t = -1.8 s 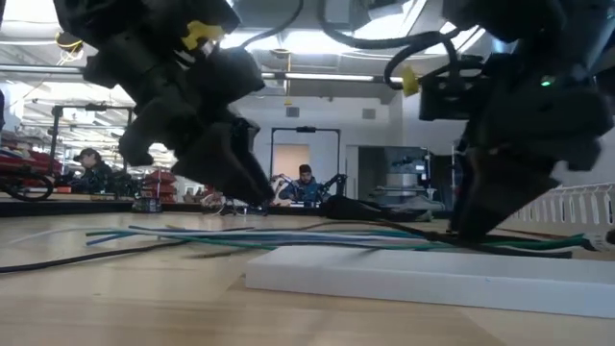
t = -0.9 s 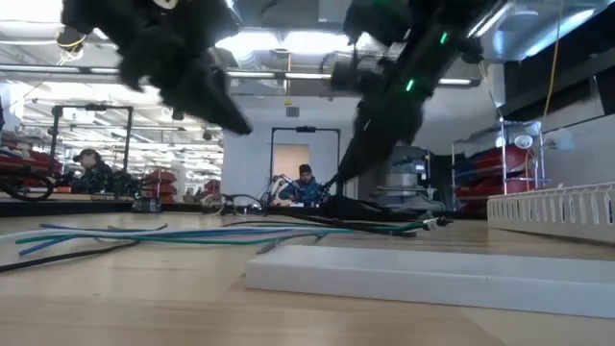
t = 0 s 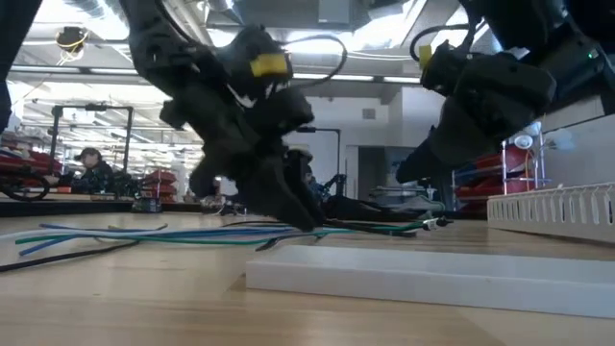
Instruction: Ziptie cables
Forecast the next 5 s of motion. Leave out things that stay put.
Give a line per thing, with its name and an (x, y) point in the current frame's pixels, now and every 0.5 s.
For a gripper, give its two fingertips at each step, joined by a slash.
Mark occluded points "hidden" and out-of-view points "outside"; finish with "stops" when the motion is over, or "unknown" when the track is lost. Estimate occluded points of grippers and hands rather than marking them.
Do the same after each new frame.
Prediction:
bundle of multicolored cables: (222, 234) (220, 233) (217, 233) (216, 233) (219, 233) (217, 233) (210, 232) (203, 232) (204, 232) (208, 233) (201, 232)
black zip tie: (354, 228) (362, 210) (371, 191) (371, 196) (384, 208) (365, 189) (351, 178) (341, 172) (344, 185) (353, 193) (347, 175)
curved black zip tie: (286, 237) (288, 236) (290, 235) (295, 234) (304, 237) (311, 237) (328, 238) (348, 238) (363, 236) (372, 236) (366, 238)
robot's left gripper: (321, 224)/(312, 229) (321, 225)/(320, 226) (332, 165)/(332, 165) (333, 163)/(333, 163) (322, 160)/(322, 160) (297, 128)/(296, 127) (297, 125)/(297, 117) (321, 134)/(322, 125) (324, 140)/(324, 140) (304, 129)/(304, 129) (294, 123)/(294, 123)
robot's right gripper: (399, 174)/(396, 180) (389, 191)/(385, 195) (359, 166)/(360, 166) (338, 185)/(339, 184) (377, 224)/(377, 224) (347, 190)/(347, 190) (314, 155)/(314, 155) (312, 150)/(312, 151) (314, 154)/(314, 155) (333, 208)/(334, 208) (310, 131)/(310, 131)

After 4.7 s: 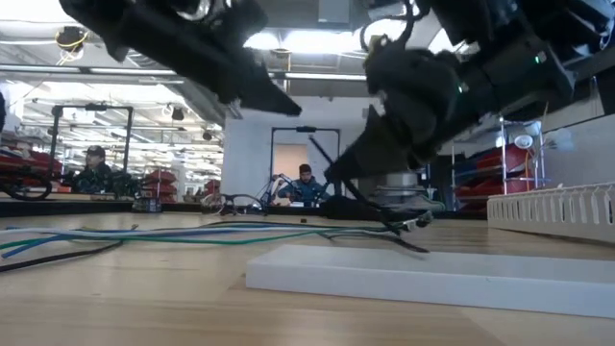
bundle of multicolored cables: (208, 233) (196, 232) (190, 231) stops
black zip tie: (357, 192) (340, 164) (334, 150) (334, 151) (329, 163) (328, 166) (327, 168) (326, 170) (326, 169) (326, 168) (327, 163)
curved black zip tie: (375, 237) (360, 238) (356, 238) (356, 238) (356, 238) (356, 238) (355, 238) (358, 238) (356, 237) (353, 236) (349, 236)
robot's left gripper: (298, 112)/(298, 112) (285, 134)/(285, 131) (319, 145)/(319, 131) (334, 145)/(337, 137) (331, 152)/(331, 152) (331, 152)/(331, 152) (330, 153)/(330, 153) (328, 157)/(328, 157) (329, 156)/(329, 156) (327, 156)/(327, 156) (301, 139)/(301, 129)
robot's right gripper: (327, 176)/(327, 177) (310, 130)/(310, 130) (306, 115)/(306, 115) (306, 116)/(307, 116) (313, 98)/(319, 107) (357, 161)/(360, 166) (330, 162)/(336, 166) (314, 116)/(322, 132) (307, 121)/(313, 136) (305, 126)/(305, 126) (304, 123)/(304, 123)

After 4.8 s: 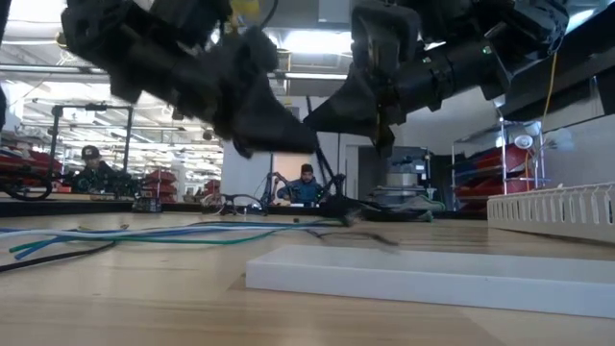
black zip tie: (326, 167) (328, 158) (327, 154) (328, 161) (330, 170) (330, 170) (329, 173) (328, 181) (331, 173) (331, 174) (326, 176)
robot's left gripper: (313, 148)/(313, 141) (314, 145)/(316, 135) (324, 133)/(324, 133) (324, 159)/(324, 159) (328, 156)/(328, 156) (328, 157)/(328, 157) (329, 155)/(329, 155) (329, 180)/(329, 180) (331, 163)/(331, 163) (331, 164)/(331, 164) (329, 172)/(329, 172)
robot's right gripper: (305, 124)/(305, 124) (302, 116)/(302, 116) (302, 116)/(302, 116) (326, 97)/(326, 97) (339, 114)/(341, 117) (302, 129)/(309, 138) (308, 126)/(308, 126) (328, 64)/(328, 64) (313, 119)/(316, 128) (305, 134)/(306, 136) (318, 90)/(318, 90)

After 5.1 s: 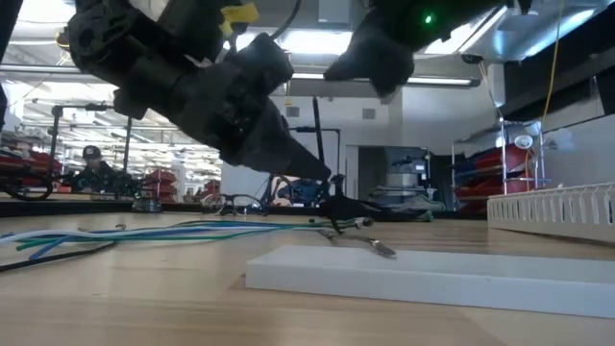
black zip tie: (325, 176) (328, 174) (328, 173) (329, 174) (330, 178) (331, 182) (332, 185) (295, 229) stops
robot's left gripper: (328, 179)/(328, 179) (330, 176)/(330, 176) (331, 173)/(331, 173) (332, 166)/(332, 166) (336, 172)/(336, 172) (337, 166)/(337, 166) (337, 165)/(337, 165) (331, 156)/(331, 156) (271, 192)/(268, 191) (228, 197)/(219, 196) (201, 188)/(188, 185)
robot's right gripper: (325, 76)/(325, 76) (349, 117)/(353, 122) (320, 136)/(325, 151) (311, 144)/(312, 144) (321, 66)/(321, 66) (334, 116)/(336, 122) (304, 130)/(307, 138) (337, 128)/(338, 134) (344, 139)/(345, 144) (305, 173)/(307, 178) (269, 197)/(273, 197)

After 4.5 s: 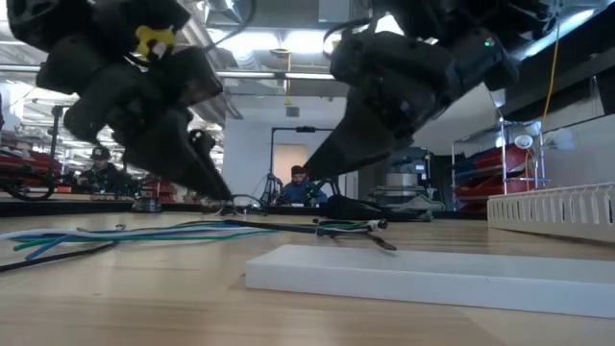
black zip tie: (295, 229) (295, 229) (295, 229) (295, 229) (289, 177) (311, 161) (349, 175) (350, 174) (344, 177) (332, 185) (332, 177)
curved black zip tie: (362, 235) (362, 235) (362, 235) (362, 235) (360, 237) (359, 237) (367, 233) (367, 233) (353, 232) (329, 231) (340, 234)
robot's left gripper: (228, 197)/(219, 196) (201, 188)/(188, 185) (204, 180)/(190, 177) (203, 181)/(190, 178) (206, 177)/(193, 174) (214, 168)/(204, 165) (284, 159)/(284, 157) (338, 168)/(349, 159) (352, 175)/(353, 174) (331, 210)/(331, 210) (334, 189)/(334, 189)
robot's right gripper: (305, 173)/(307, 178) (269, 197)/(273, 197) (266, 211)/(269, 210) (273, 237)/(275, 236) (266, 164)/(266, 164) (289, 138)/(289, 138) (333, 144)/(333, 144) (335, 140)/(335, 140) (337, 135)/(337, 135) (386, 113)/(386, 113) (367, 158)/(372, 166)

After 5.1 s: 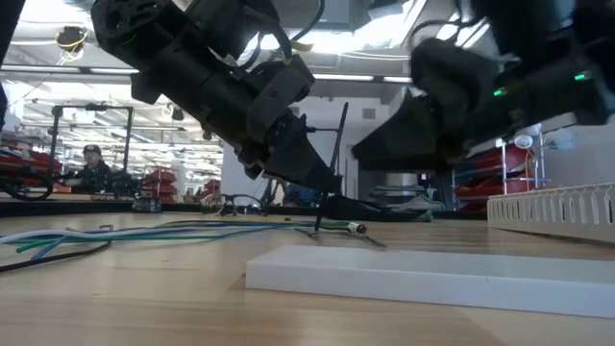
bundle of multicolored cables: (184, 233) (183, 230) (182, 228) (186, 229) (189, 230) (191, 231) (191, 232) (192, 232) (192, 232) (174, 232) (167, 232)
black zip tie: (332, 175) (334, 163) (337, 151) (341, 153) (343, 156) (344, 165) (336, 202) (337, 178) (337, 180) (322, 189) (317, 183)
curved black zip tie: (342, 235) (342, 236) (341, 238) (340, 238) (341, 238) (341, 239) (340, 241) (323, 246) (322, 246) (317, 244) (297, 246)
robot's left gripper: (335, 188)/(335, 188) (335, 188)/(335, 188) (327, 200)/(327, 200) (319, 176)/(321, 172) (332, 146)/(343, 138) (350, 165)/(351, 165) (322, 227)/(322, 227) (332, 177)/(332, 177) (334, 173)/(335, 173) (326, 180)/(327, 180) (306, 195)/(306, 195)
robot's right gripper: (352, 157)/(358, 167) (324, 163)/(325, 163) (336, 111)/(336, 111) (340, 119)/(340, 119) (339, 120)/(339, 120) (340, 119)/(340, 119) (360, 74)/(360, 74) (354, 143)/(359, 151) (328, 144)/(333, 151) (364, 139)/(364, 139) (402, 110)/(402, 110)

